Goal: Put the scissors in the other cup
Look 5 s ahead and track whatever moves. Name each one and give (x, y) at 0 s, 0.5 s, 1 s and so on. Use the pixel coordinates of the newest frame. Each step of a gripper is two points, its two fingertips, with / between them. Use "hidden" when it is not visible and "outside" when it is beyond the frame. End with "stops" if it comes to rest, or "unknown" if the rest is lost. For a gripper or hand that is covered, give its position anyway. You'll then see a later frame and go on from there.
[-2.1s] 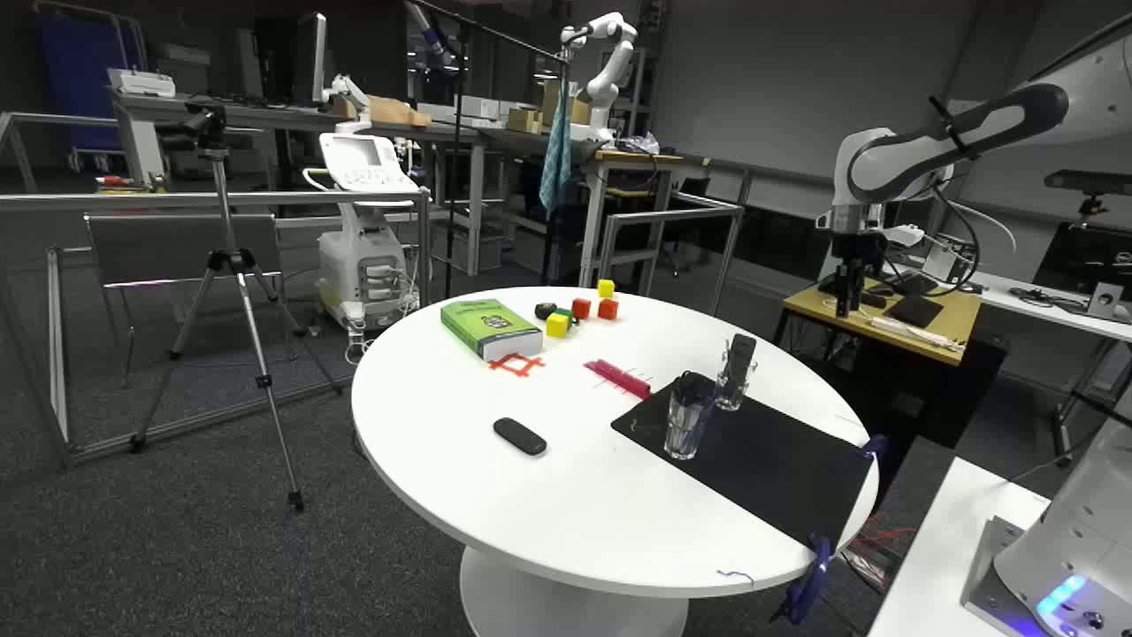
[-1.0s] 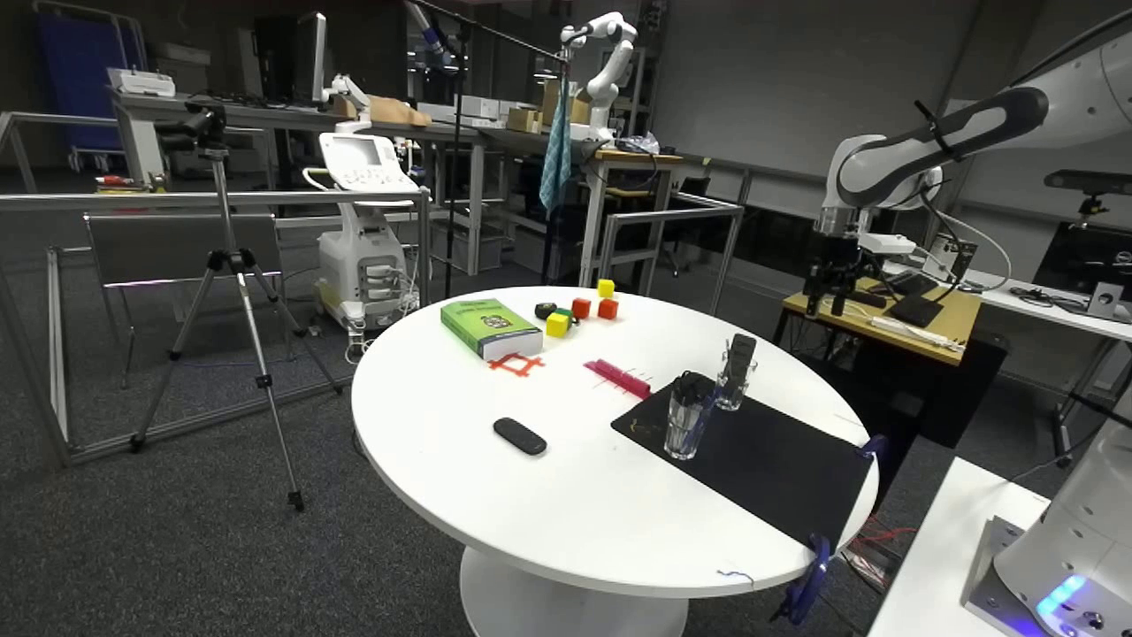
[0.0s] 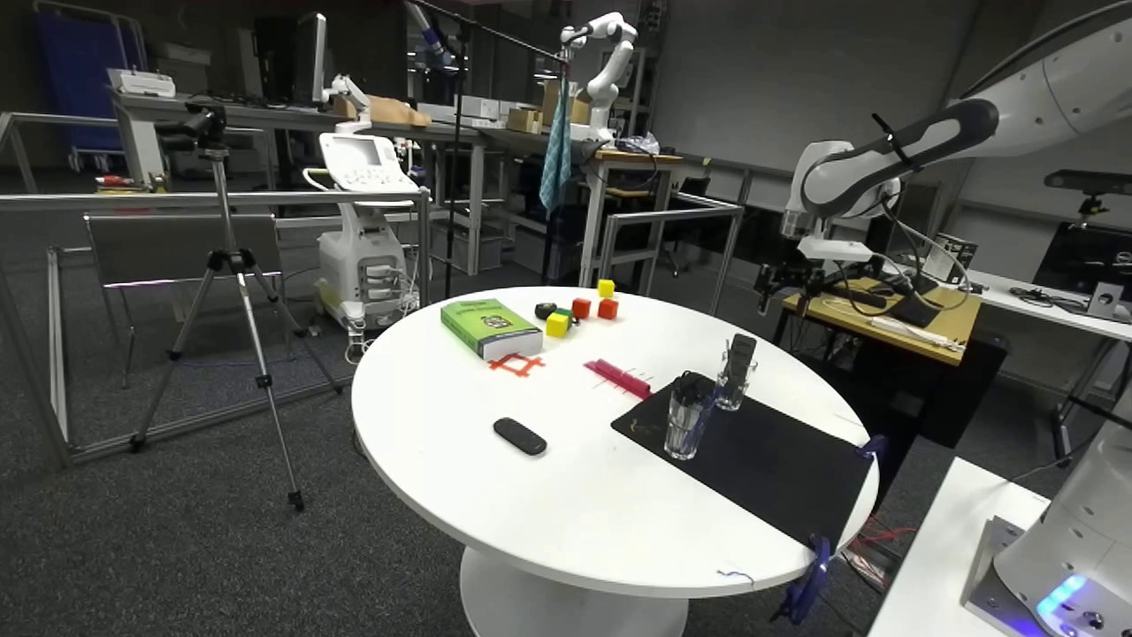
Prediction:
metal scissors: (729, 372) (729, 372) (729, 372) (729, 372) (729, 372) (729, 372) (729, 372) (725, 367) (725, 362) (727, 353) (733, 321)
gripper: (798, 315)/(764, 315) (779, 323)/(742, 322) (761, 327)/(722, 321) (757, 338)/(717, 331) (752, 342)/(713, 335) (744, 345)/(711, 339) (730, 346)/(719, 344) (726, 344)/(724, 344) (729, 343)/(726, 342) (730, 336)/(727, 335) (736, 309)/(733, 309)

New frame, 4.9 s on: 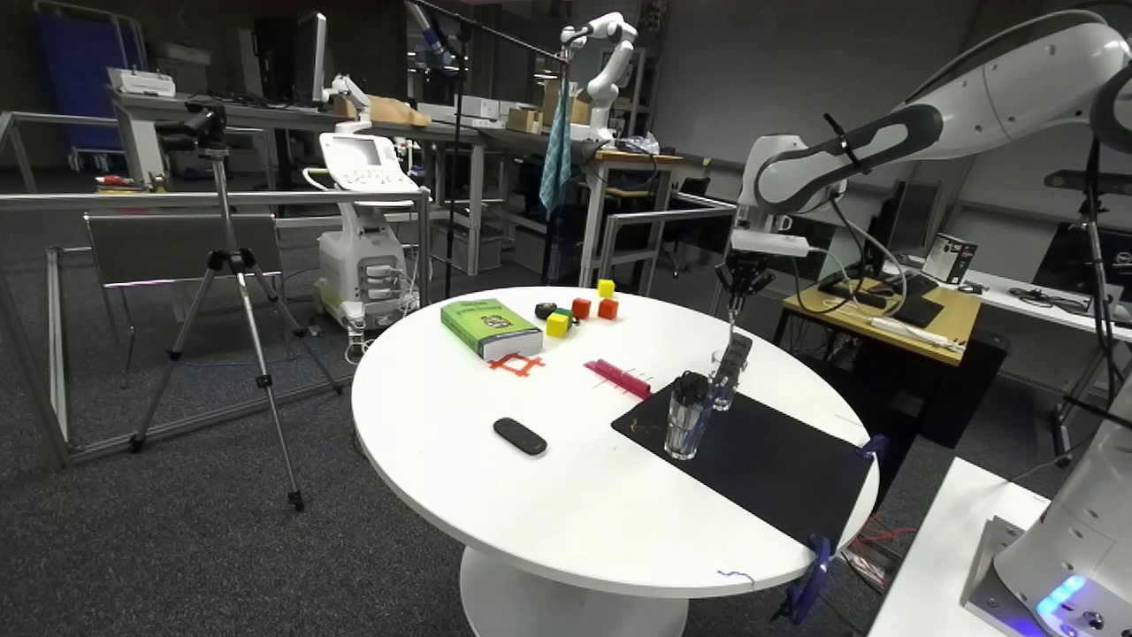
metal scissors: (734, 324) (726, 302) (714, 281) (713, 279) (711, 280) (710, 281) (698, 288) (688, 302) (692, 321) (701, 334) (710, 340)
gripper: (735, 312)/(733, 312) (732, 282)/(730, 282) (721, 254)/(718, 254) (719, 258)/(717, 258) (719, 258)/(717, 258) (718, 260)/(715, 259) (704, 263)/(702, 263) (695, 279)/(693, 278) (695, 294)/(692, 294) (710, 312)/(708, 313) (717, 316)/(715, 317)

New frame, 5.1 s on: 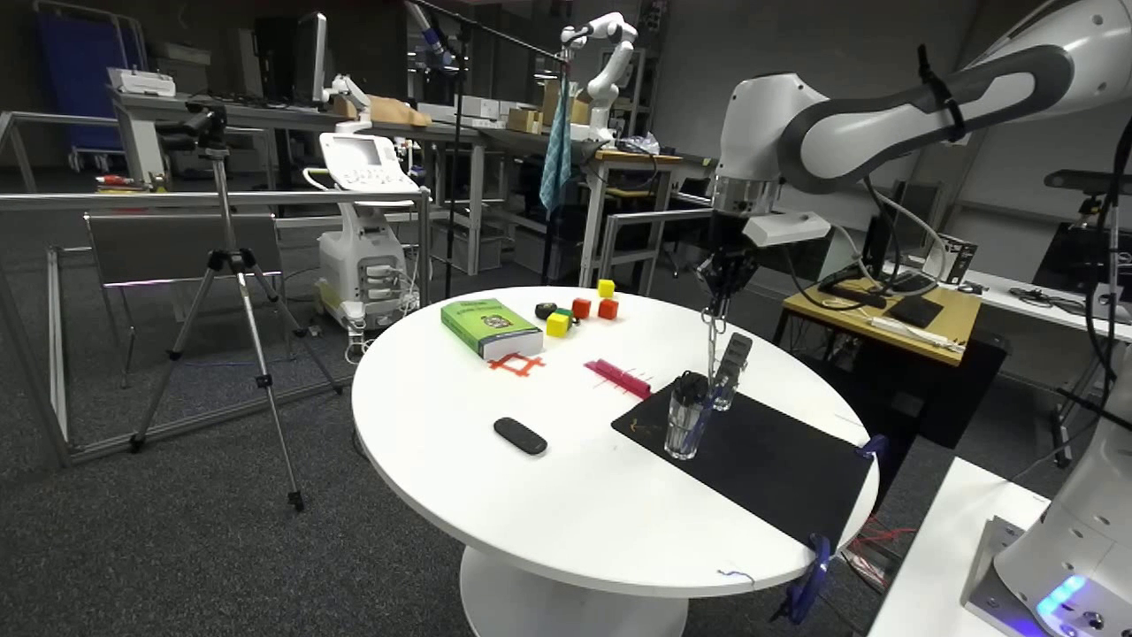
metal scissors: (713, 341) (701, 346) (690, 352) (687, 355) (688, 357) (690, 366) (692, 372) (692, 380) (693, 388) (693, 393) (693, 399)
gripper: (717, 317)/(715, 317) (706, 322)/(703, 323) (693, 326)/(691, 326) (691, 329)/(689, 329) (694, 331)/(691, 332) (697, 337)/(695, 338) (697, 344)/(695, 344) (698, 351)/(696, 352) (698, 359)/(695, 360) (699, 363)/(696, 364) (699, 371)/(697, 372)

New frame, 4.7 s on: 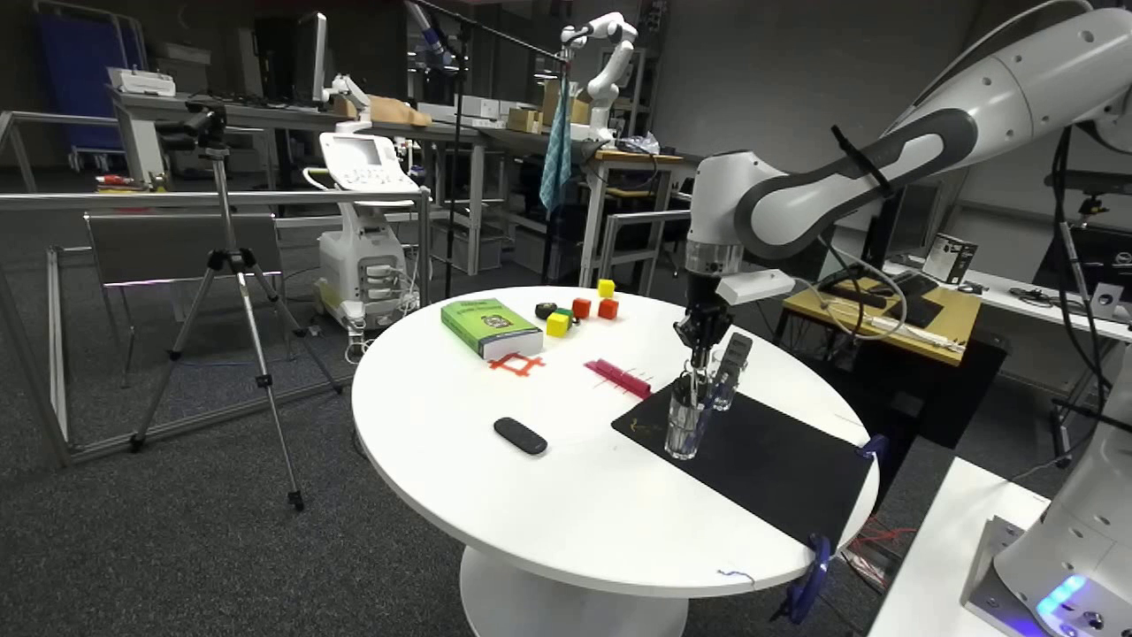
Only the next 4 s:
gripper: (699, 367)/(697, 368) (700, 374)/(697, 375) (707, 376)/(694, 381) (716, 365)/(685, 376) (712, 341)/(677, 350) (712, 314)/(677, 322) (723, 288)/(689, 296) (739, 264)/(706, 272) (749, 254)/(717, 261)

